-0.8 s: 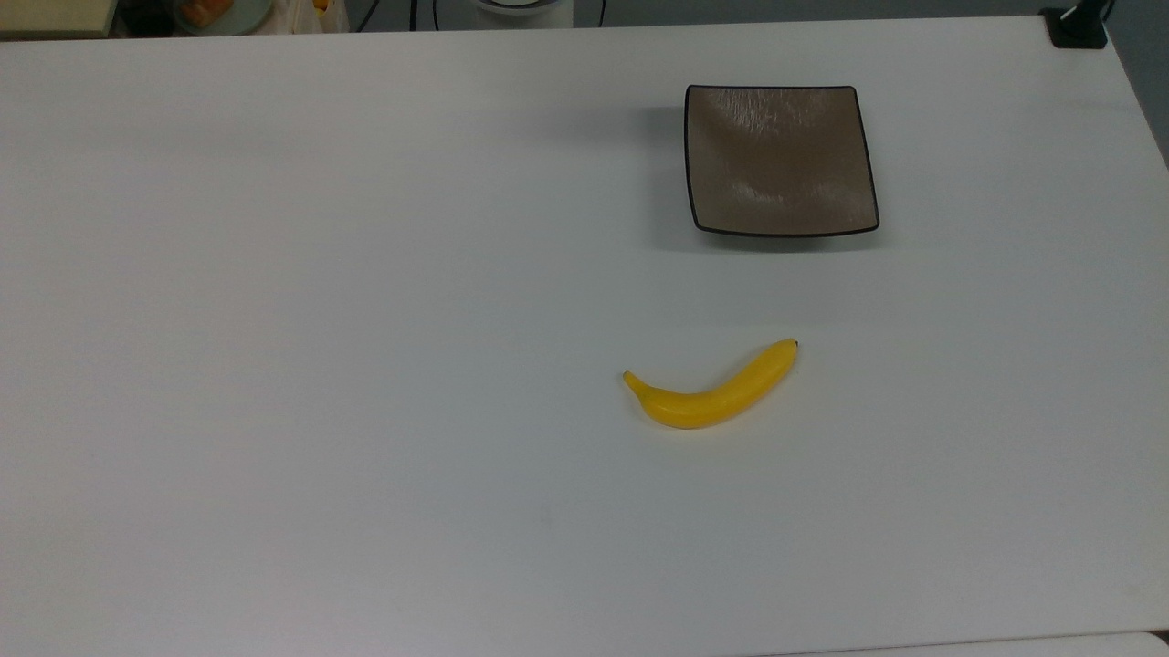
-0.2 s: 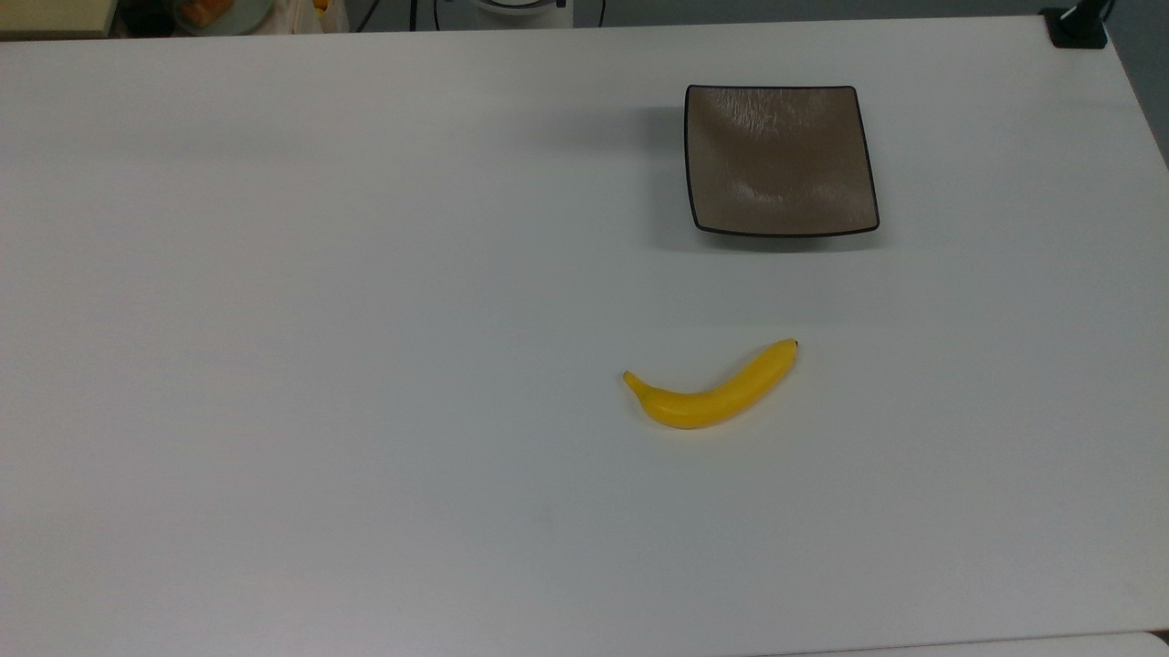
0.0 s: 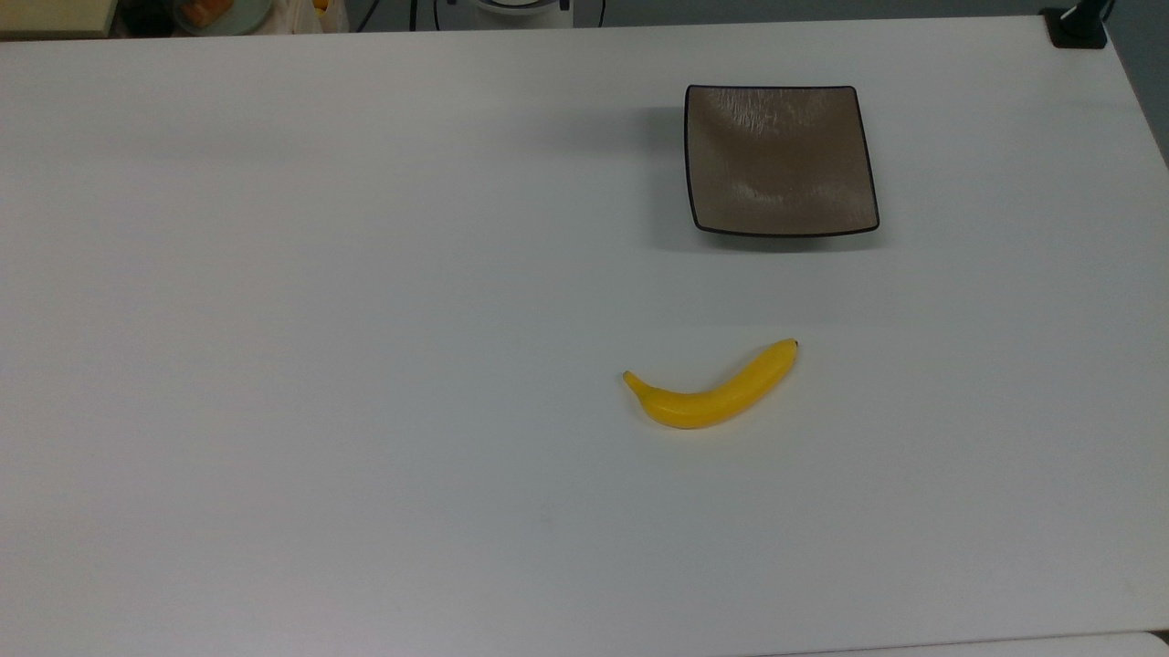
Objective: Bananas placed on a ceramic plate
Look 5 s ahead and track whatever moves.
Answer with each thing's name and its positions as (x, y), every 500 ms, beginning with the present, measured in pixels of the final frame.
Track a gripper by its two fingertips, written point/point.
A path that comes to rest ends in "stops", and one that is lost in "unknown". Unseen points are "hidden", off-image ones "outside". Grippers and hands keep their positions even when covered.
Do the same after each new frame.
yellow banana: (716, 396) (716, 396) (716, 396) (716, 396) (716, 396) (716, 396) (713, 398) (710, 401) (713, 383) (709, 260) (721, 153)
gripper: outside/(578, 5) (577, 61)/(663, 93) (681, 139)/(744, 191) (703, 257)/(746, 321) (701, 352)/(741, 414) (694, 384)/(734, 444) (696, 399)/(727, 443) (704, 414)/(719, 434) (713, 404)/(730, 424) (715, 259)/(738, 278) (725, 135)/(751, 151)

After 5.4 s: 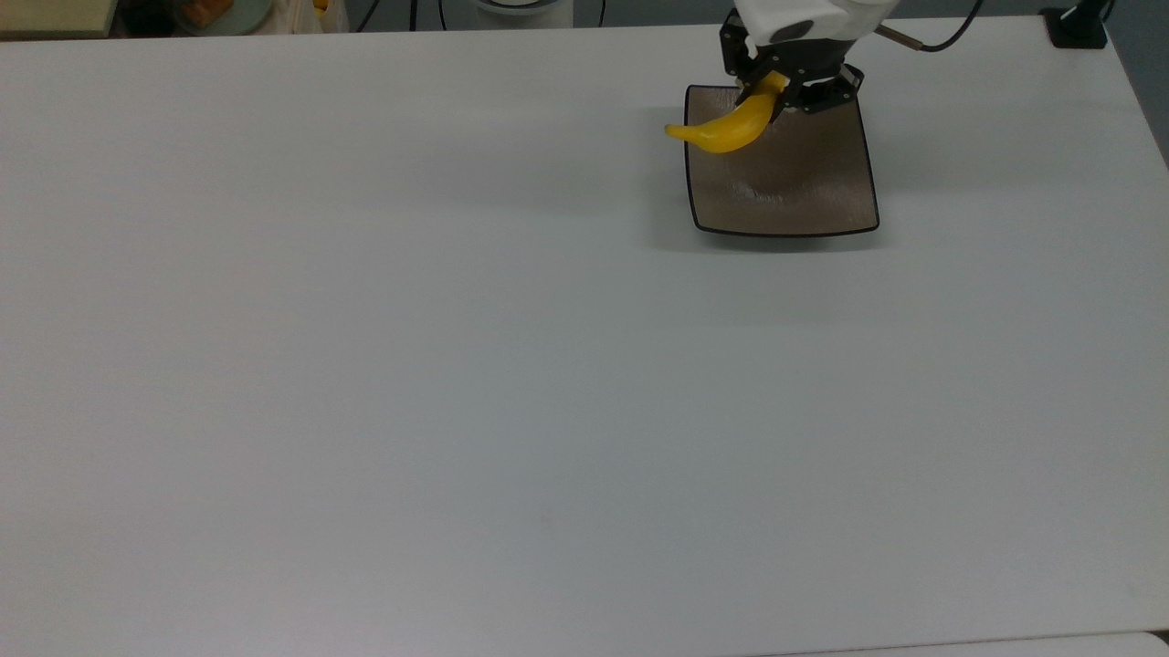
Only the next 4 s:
yellow banana: (743, 115) (767, 120) (769, 156) (772, 165) (784, 155) (783, 151) stops
gripper: (758, 115)/(783, 129) (786, 124)/(808, 138) (789, 161)/(810, 175) (783, 175)/(806, 190) (769, 158)/(831, 198) (741, 97)/(811, 142) outside/(720, 13) outside (475, 2)/outside

